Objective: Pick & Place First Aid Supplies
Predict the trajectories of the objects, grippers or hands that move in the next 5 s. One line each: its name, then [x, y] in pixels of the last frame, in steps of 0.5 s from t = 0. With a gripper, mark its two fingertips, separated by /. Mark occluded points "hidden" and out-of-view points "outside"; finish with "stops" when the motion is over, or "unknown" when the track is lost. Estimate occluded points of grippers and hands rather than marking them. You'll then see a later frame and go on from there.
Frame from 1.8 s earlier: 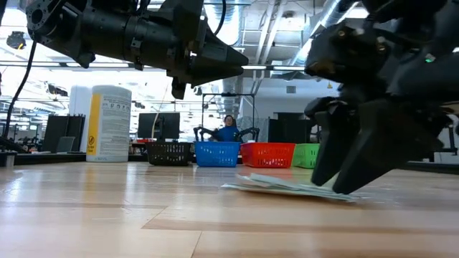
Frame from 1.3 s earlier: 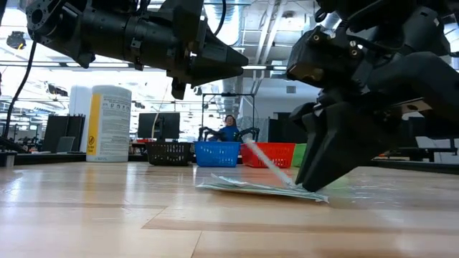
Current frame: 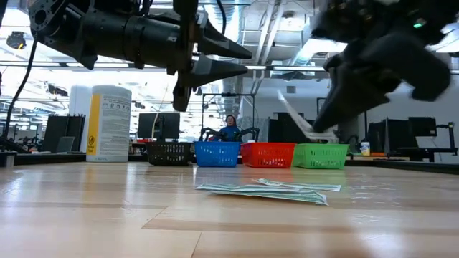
small green-and-white bandage packet: [304, 122] [275, 114] [260, 111] [250, 104] [242, 99] [241, 101] [243, 102] [241, 103] [231, 110] [220, 117] hidden
robot's left gripper: [247, 68]/[250, 57] [242, 79]/[247, 69] [237, 94]/[242, 85] [237, 94]/[242, 85] [235, 98]/[241, 90] [236, 97]/[239, 93] [238, 95]/[238, 95] [236, 96]/[236, 96] [222, 102]/[223, 102] [214, 112]/[214, 111] [211, 113]/[212, 112]
robot's right gripper: [317, 129]/[317, 129] [288, 123]/[288, 123] [276, 119]/[276, 119] [267, 113]/[267, 113] [260, 94]/[260, 94] [260, 94]/[260, 94] [260, 94]/[260, 94] [268, 106]/[271, 104] [294, 137]/[294, 135] [307, 139]/[305, 140] [314, 138]/[311, 139]

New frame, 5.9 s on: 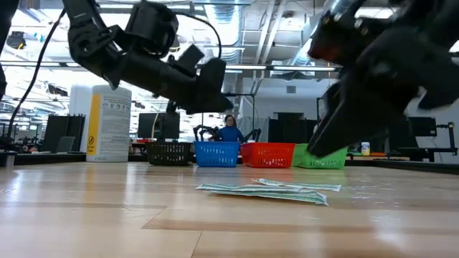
small green-and-white bandage packet: [297, 186] [302, 181] [308, 177] [309, 130] [308, 99] [309, 101] [310, 102] [311, 106] stops
robot's left gripper: [223, 110]/[230, 108] [231, 98]/[237, 94] [232, 97]/[238, 93] [242, 99]/[246, 89] [258, 83]/[262, 70] [295, 94]/[300, 80] [296, 102]/[301, 88] [296, 102]/[300, 88] [298, 96]/[298, 95] stops
robot's right gripper: [318, 152]/[312, 151] [306, 198]/[303, 190] [312, 199]/[311, 199] [310, 116]/[310, 116] [309, 97]/[309, 97] [312, 100]/[312, 100] [313, 102]/[313, 102] [315, 104]/[315, 104] [316, 105]/[316, 106] [326, 113]/[323, 114] [342, 126]/[336, 126]

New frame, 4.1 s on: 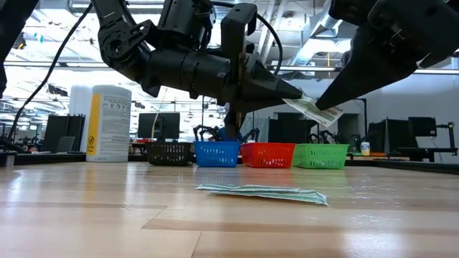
small green-and-white bandage packet: [312, 108] [312, 107] [305, 106] [261, 102] [226, 102] [224, 118] [222, 133] hidden hidden hidden hidden
robot's left gripper: [298, 95]/[298, 95] [298, 95]/[299, 94] [297, 92]/[297, 92] [234, 67]/[234, 66] [217, 95]/[218, 95] [217, 116]/[218, 116] [221, 120]/[226, 119] [249, 112]/[253, 108] [255, 86]/[257, 79] stops
robot's right gripper: [318, 107]/[318, 107] [332, 119]/[329, 119] [341, 126]/[336, 126] [337, 121]/[332, 124] [332, 116]/[328, 120] [331, 115]/[327, 119] [331, 115]/[327, 119] [319, 101]/[315, 110] [292, 159]/[283, 152] [281, 191]/[274, 178] [284, 192]/[280, 188]

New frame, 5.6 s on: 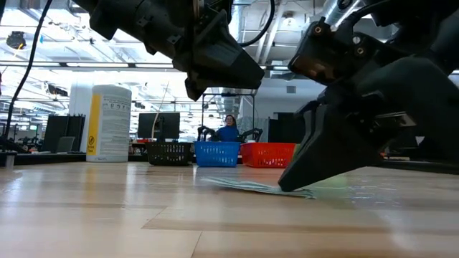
large white-backed bandage packet: [257, 186] [273, 129] [278, 109] [278, 109] [278, 109] [278, 110] [278, 108] [281, 104] [283, 106] [282, 111] [282, 110]
robot's left gripper: [257, 84]/[260, 76] [258, 83]/[260, 75] [257, 79]/[259, 73] [255, 78]/[250, 75] [269, 93]/[261, 97] [268, 98]/[263, 101] [267, 99]/[263, 101] stops
robot's right gripper: [285, 186]/[285, 186] [303, 118]/[303, 118] [313, 93]/[313, 93] [313, 94]/[313, 94] [312, 94]/[312, 94] [312, 92]/[312, 92] [311, 90]/[311, 90] [312, 87]/[312, 87] [311, 80]/[311, 80] [312, 80]/[312, 80] [329, 101]/[319, 103]

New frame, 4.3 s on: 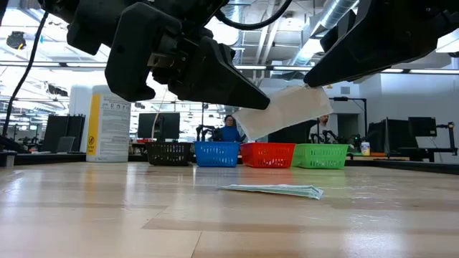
large white-backed bandage packet: [282, 111] [282, 110] [278, 108] [253, 105] [231, 107] [221, 126] hidden hidden hidden hidden hidden
green-striped bandage packet: [271, 191] [271, 191] [271, 191] [271, 191] [271, 191] [271, 191] [271, 191] [270, 190] [262, 189] [274, 185] [299, 175]
robot's left gripper: [266, 101]/[266, 101] [266, 101]/[266, 101] [266, 101]/[266, 102] [264, 103]/[264, 103] [228, 103]/[228, 103] [215, 122]/[215, 122] [215, 123]/[219, 123] [215, 130]/[220, 131] [229, 118]/[233, 118] stops
robot's right gripper: [311, 80]/[311, 80] [317, 80]/[313, 83] [337, 126]/[322, 124] [340, 136]/[329, 134] [336, 131]/[326, 130] [333, 127]/[323, 126] [329, 122]/[320, 122] [322, 124]/[313, 125] [293, 193]/[287, 185] [308, 220]/[305, 216] [316, 192]/[316, 192]

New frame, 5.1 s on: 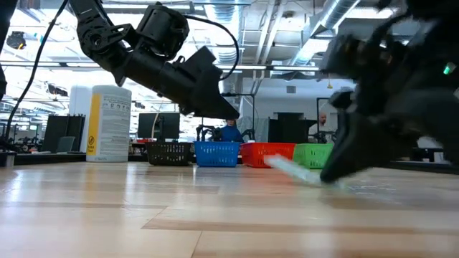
green-striped bandage packet: [304, 173] [308, 126] [304, 112] [294, 94] [288, 81] [282, 80] [277, 78] stops
robot's left gripper: [232, 117]/[236, 116] [240, 111]/[241, 101] [256, 82]/[256, 70] [261, 76]/[262, 62] [261, 72]/[262, 58] [261, 72]/[262, 58] [262, 75]/[263, 62] [263, 71]/[263, 62] [264, 63]/[264, 63] stops
robot's right gripper: [323, 179]/[323, 179] [327, 119]/[327, 119] [321, 120]/[321, 120] [310, 97]/[310, 97] [302, 86]/[302, 86] [288, 87]/[288, 87] [285, 85]/[285, 85] [285, 85]/[285, 85] [286, 85]/[286, 85] [288, 93]/[289, 93] [293, 107]/[294, 105]

